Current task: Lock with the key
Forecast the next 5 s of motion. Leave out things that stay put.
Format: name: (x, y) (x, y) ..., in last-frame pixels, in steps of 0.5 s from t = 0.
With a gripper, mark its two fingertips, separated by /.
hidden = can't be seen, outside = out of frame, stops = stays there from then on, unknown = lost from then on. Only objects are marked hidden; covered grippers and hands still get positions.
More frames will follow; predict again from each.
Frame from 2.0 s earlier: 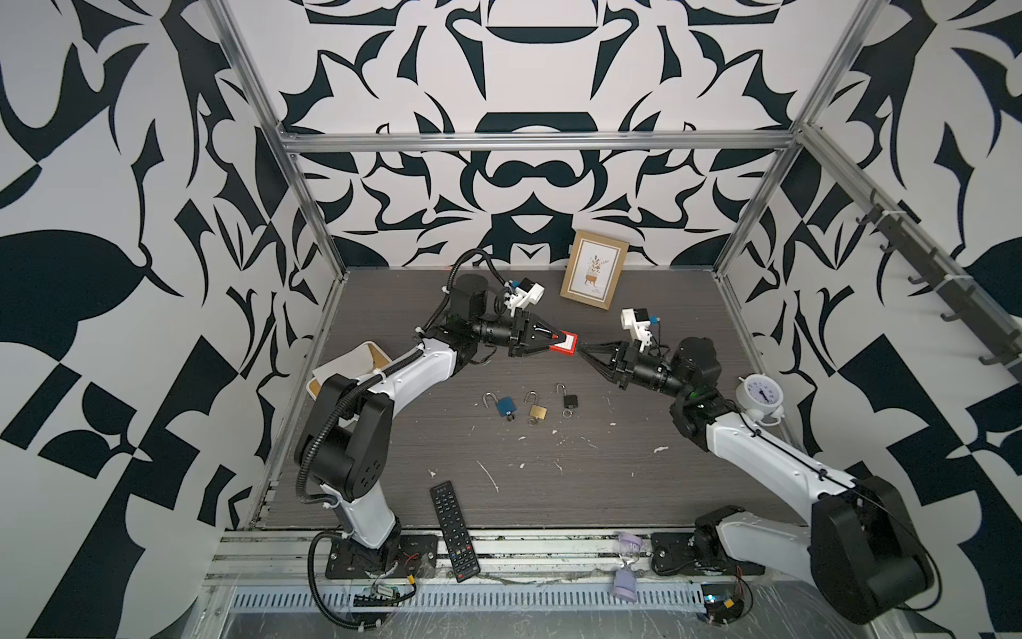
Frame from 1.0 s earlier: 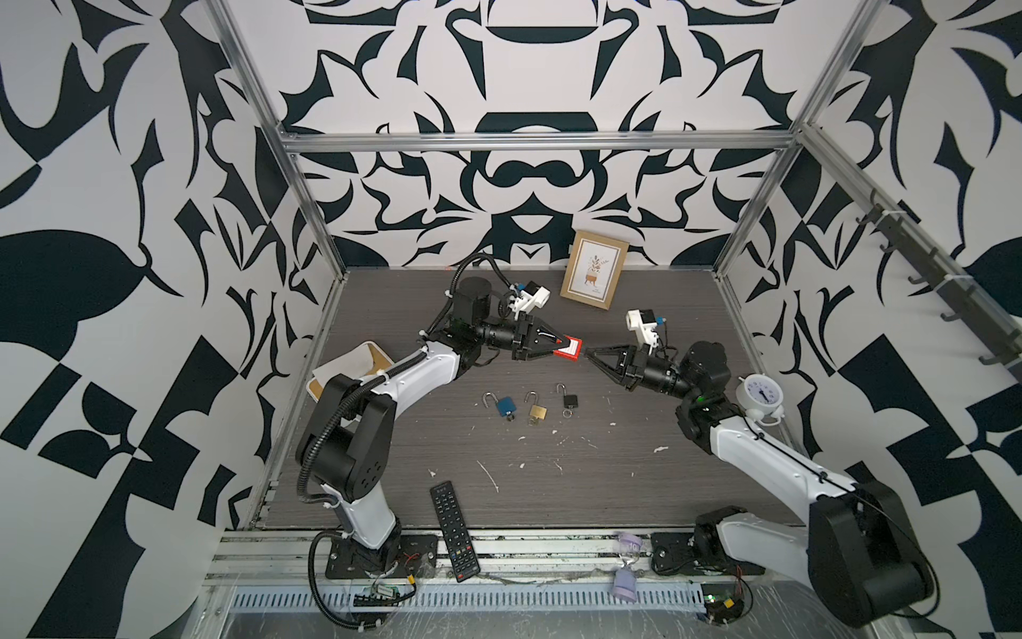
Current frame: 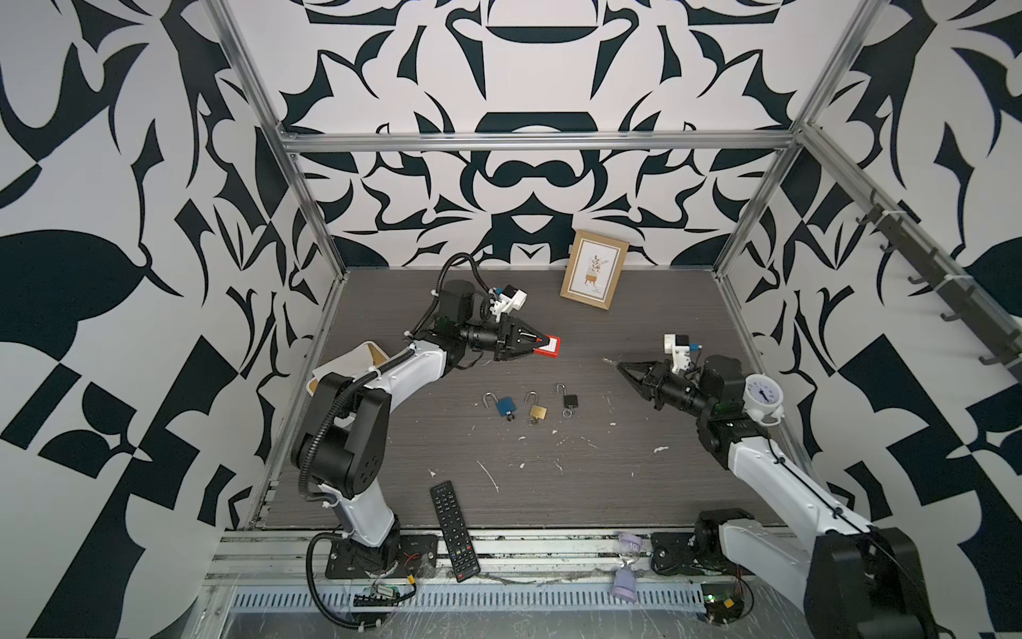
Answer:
red padlock: (546, 345) (549, 351) (551, 356) (556, 359) (556, 362) (557, 366) (558, 377) (560, 390) stops
small brass key: (612, 363) (620, 380) (628, 398) (626, 392) (623, 389) hidden hidden hidden hidden hidden hidden
robot's left gripper: (546, 346)/(548, 342) (549, 352)/(552, 348) (552, 356)/(555, 353) (557, 360)/(560, 356) (558, 361)/(561, 358) (557, 367)/(560, 364) (561, 377)/(564, 375) (570, 395)/(573, 393) stops
robot's right gripper: (619, 365)/(619, 365) (632, 391)/(633, 392) (630, 399)/(630, 400) (629, 398)/(629, 398) (624, 388)/(629, 402) (621, 368)/(638, 381) (592, 387)/(616, 373) (567, 408)/(587, 382) (562, 405)/(579, 381) (560, 404)/(571, 387) (559, 402)/(570, 388)

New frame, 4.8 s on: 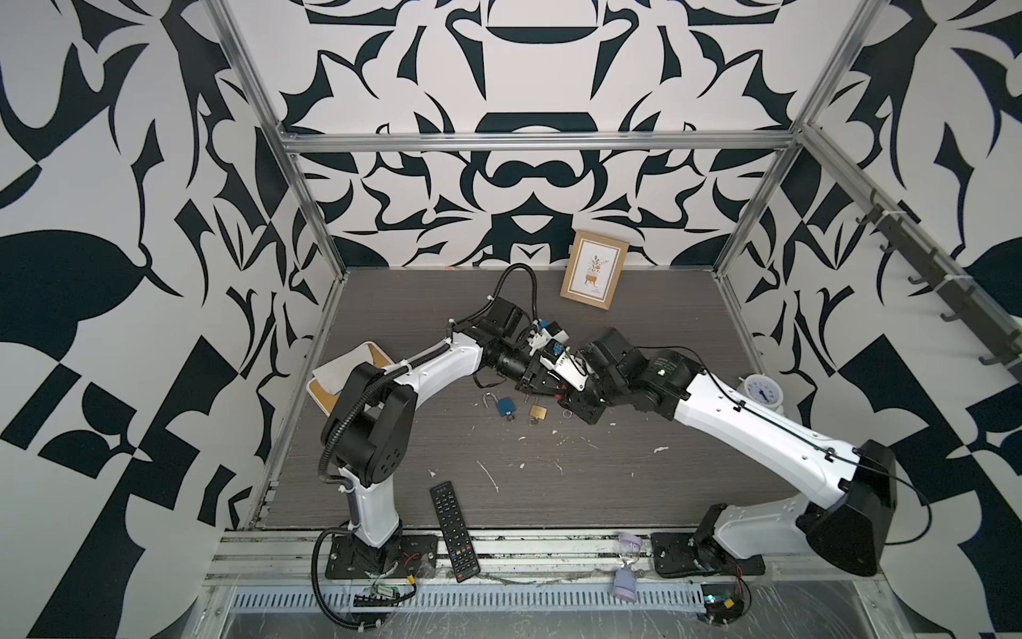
red padlock: (562, 393) (562, 388) hidden hidden hidden (608, 393) stops
robot's left gripper: (571, 395)/(573, 393) (556, 386)/(571, 375) (493, 359)/(514, 343) (491, 356)/(513, 342) (494, 354)/(514, 342) (500, 358)/(521, 347) (546, 367)/(569, 368) (553, 383)/(568, 385) (556, 389)/(567, 390) (560, 390)/(568, 391) (565, 392)/(566, 392)
robot's right gripper: (560, 403)/(570, 388) (559, 398)/(570, 385) (583, 385)/(598, 381) (590, 383)/(605, 382) (597, 394)/(612, 393) (598, 393)/(616, 393) (608, 367)/(626, 367) (612, 374)/(628, 375) stops

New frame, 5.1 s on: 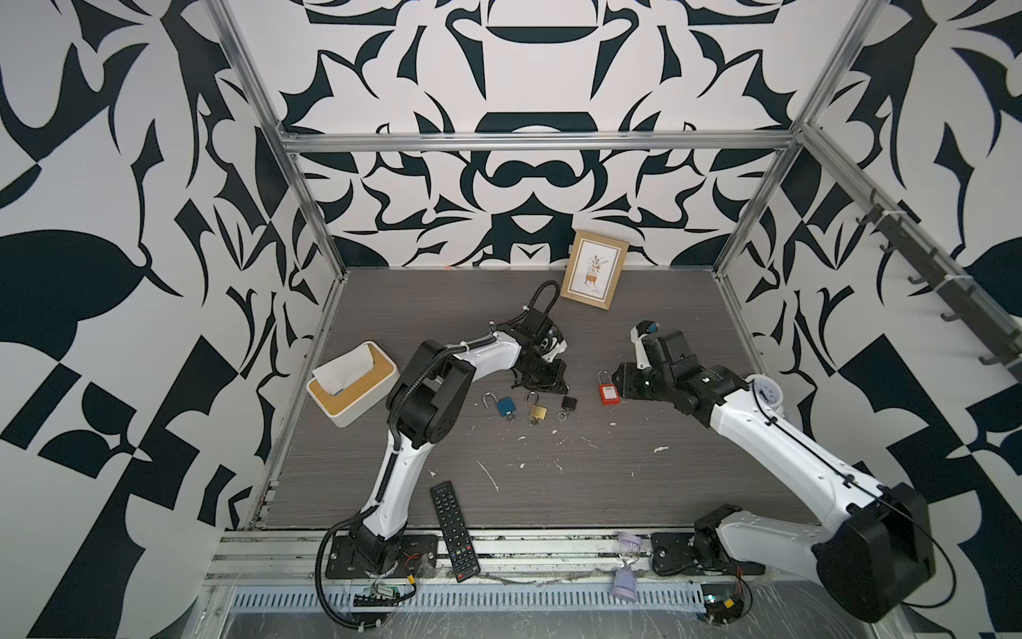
black padlock: (569, 401) (559, 371) (565, 326) (564, 334) (562, 342) (558, 345) (557, 344) (558, 343) (557, 343) (564, 341) (560, 356)
silver key with ring: (565, 414) (562, 385) (570, 343) hidden hidden hidden hidden hidden hidden hidden hidden
robot's left gripper: (565, 392)/(567, 392) (556, 360)/(557, 360) (559, 315)/(559, 314) (558, 321)/(558, 320) (555, 334)/(556, 333) (552, 338)/(553, 336) (552, 336)/(553, 335) (553, 335)/(553, 333) (553, 335)/(554, 333) (528, 348)/(541, 330) (520, 346)/(528, 336)
robot's right gripper: (613, 378)/(629, 379) (600, 376)/(612, 376) (582, 349)/(589, 353) (579, 340)/(588, 345) (557, 352)/(576, 346) (557, 345)/(574, 339) (553, 352)/(566, 348) (554, 345)/(562, 342) (554, 345)/(559, 344) (569, 343)/(572, 342) (556, 375)/(557, 376)

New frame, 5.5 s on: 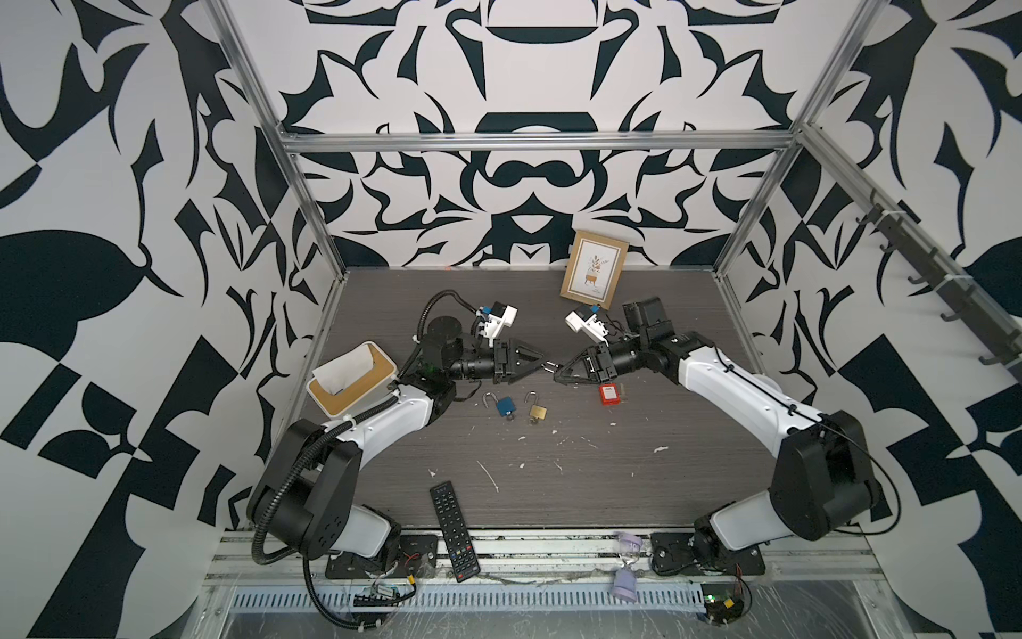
black padlock: (556, 371) (554, 369) (552, 367) (543, 354) (536, 349) (539, 349) (544, 350) (548, 351) stops
silver key with ring: hidden hidden (569, 377) (558, 356) (552, 349) (557, 349) (562, 351) (565, 353) stops
robot's right gripper: (555, 378)/(555, 379) (554, 377)/(554, 378) (549, 368)/(550, 370) (547, 358)/(548, 361) (544, 348)/(544, 351) (558, 351)/(560, 353) (560, 351)/(565, 346) (552, 358)/(556, 352) (549, 354)/(550, 353) (550, 349)/(550, 349) (553, 359)/(553, 360)

